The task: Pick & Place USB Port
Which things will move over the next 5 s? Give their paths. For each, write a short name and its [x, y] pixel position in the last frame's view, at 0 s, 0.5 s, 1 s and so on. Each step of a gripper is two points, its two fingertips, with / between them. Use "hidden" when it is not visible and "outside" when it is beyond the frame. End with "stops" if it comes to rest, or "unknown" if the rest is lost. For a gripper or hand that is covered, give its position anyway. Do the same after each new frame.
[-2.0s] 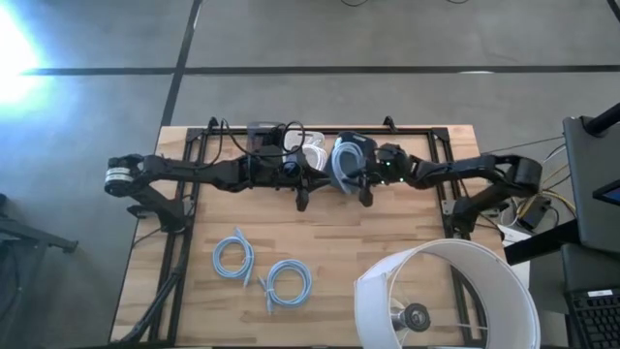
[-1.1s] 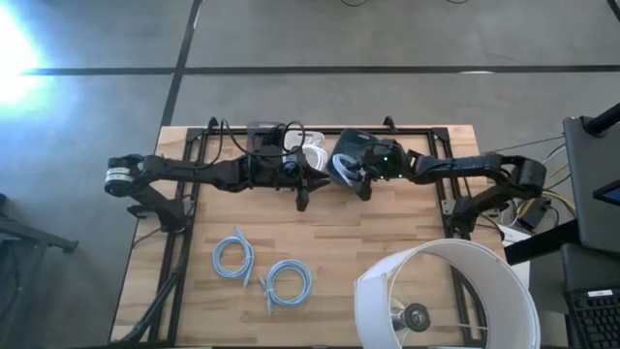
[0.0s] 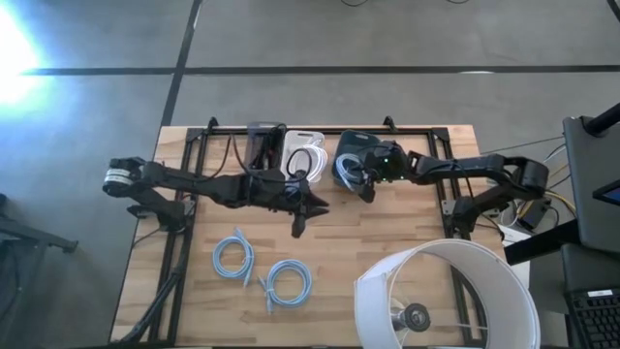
coiled light blue cable: [288, 284] [288, 284] [288, 284] [288, 284] [290, 280] [304, 259] [317, 238] [325, 225] [329, 220] [331, 216] [332, 212]
robot's left gripper: [328, 204]/[329, 209] [314, 232]/[314, 236] [301, 262]/[300, 268] [295, 258]/[294, 265] [292, 256]/[292, 267] [296, 259]/[295, 263] [312, 218]/[312, 220] [319, 203]/[319, 203] stops
robot's right gripper: [348, 180]/[351, 171] [351, 178]/[354, 167] [350, 181]/[353, 170] [350, 183]/[352, 171] [350, 183]/[352, 172] [348, 189]/[350, 178] [340, 197]/[340, 185] [330, 209]/[329, 198] [325, 212]/[324, 202] [326, 207]/[326, 206] [327, 205]/[327, 205]

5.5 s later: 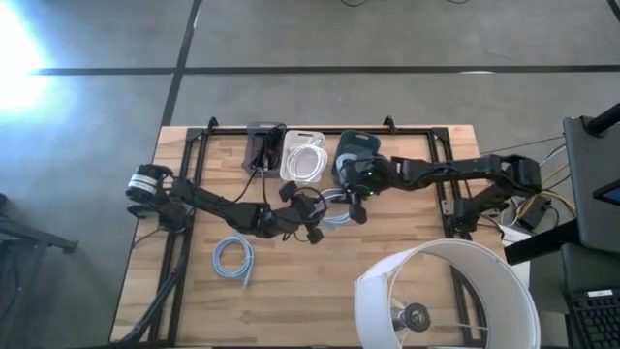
coiled light blue cable: [334, 207] [353, 187] [371, 160] [381, 149] [365, 157] [357, 158] [356, 159] [352, 166] stops
robot's right gripper: [332, 201]/[332, 200] [355, 179]/[355, 178] [379, 154]/[380, 153] [389, 146]/[389, 145] [372, 153]/[372, 152] [357, 155]/[360, 152] [350, 158]/[357, 151] [344, 172]/[349, 164] [346, 169]/[351, 162] [337, 176]/[339, 170] [344, 177]/[347, 170]

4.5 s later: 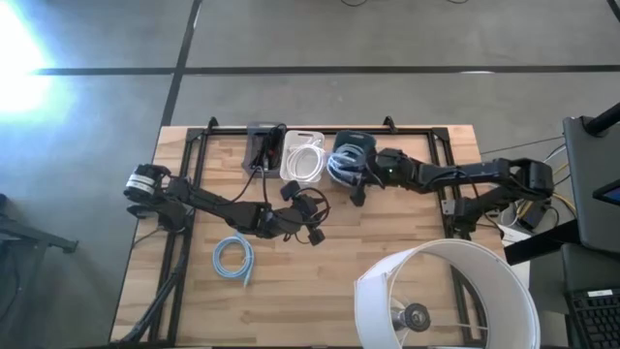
coiled light blue cable: [233, 258] [233, 258] [233, 258] [233, 258] [235, 258] [249, 253] [281, 226] [306, 204] stops
robot's left gripper: [324, 199]/[328, 206] [324, 199]/[328, 206] [301, 220]/[303, 227] [242, 227]/[244, 233] [228, 238]/[230, 243] [244, 235]/[244, 236] [298, 197]/[299, 198] [291, 187]/[292, 188] stops
robot's right gripper: [337, 176]/[339, 170] [344, 177]/[347, 170] [350, 181]/[352, 175] [350, 186]/[352, 179] [351, 186]/[352, 179] [351, 186]/[352, 179] [346, 186]/[348, 180] [330, 194]/[332, 187] [319, 203]/[320, 196] stops

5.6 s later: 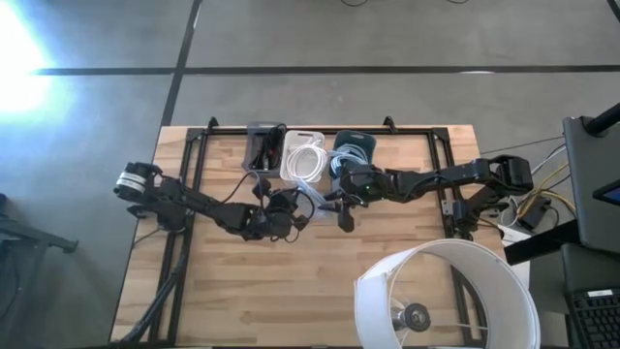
coiled light blue cable: [310, 198] [312, 193] [322, 182] [336, 168] [342, 160] [348, 152] [352, 148] [353, 150] stops
robot's right gripper: [318, 205]/[319, 200] [324, 198]/[324, 196] [326, 197]/[326, 195] [355, 160]/[357, 158] [356, 166]/[357, 164] [341, 184]/[342, 182] [360, 154]/[361, 152] [352, 161]/[353, 159] stops

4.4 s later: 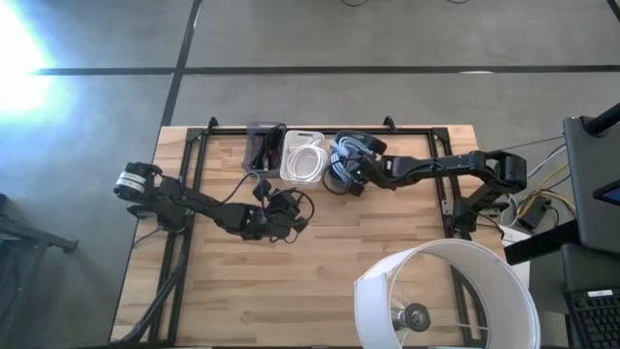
robot's left gripper: [295, 188]/[301, 194] [295, 188]/[301, 194] [295, 188]/[301, 194] [295, 188]/[301, 194] [295, 189]/[300, 195] [258, 173]/[263, 178] [241, 176]/[245, 180] [244, 186]/[247, 191] [239, 186]/[241, 192] stops
robot's right gripper: [353, 163]/[354, 160] [353, 162]/[354, 159] [352, 162]/[356, 156] [346, 162]/[352, 153] [370, 169]/[375, 160] [404, 167]/[408, 159] [414, 169]/[419, 161] [425, 172]/[428, 164] [425, 172]/[429, 164] [412, 170]/[415, 163] [400, 184]/[401, 175]

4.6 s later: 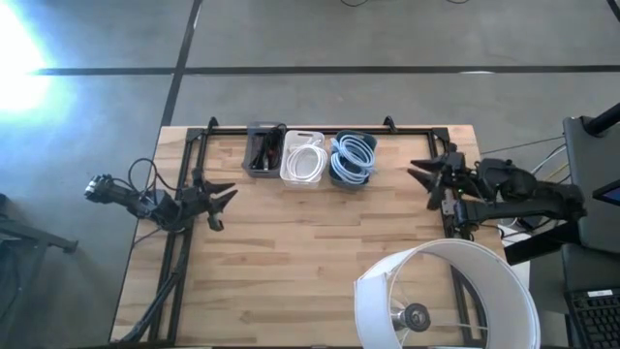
robot's left gripper: [236, 186]/[239, 192] [236, 185]/[238, 191] [237, 192]/[239, 198] [240, 198]/[241, 204] stops
robot's right gripper: [408, 170]/[411, 163] [403, 183]/[404, 175] [405, 186]/[405, 179] [402, 189]/[402, 181] [395, 190]/[396, 184] stops

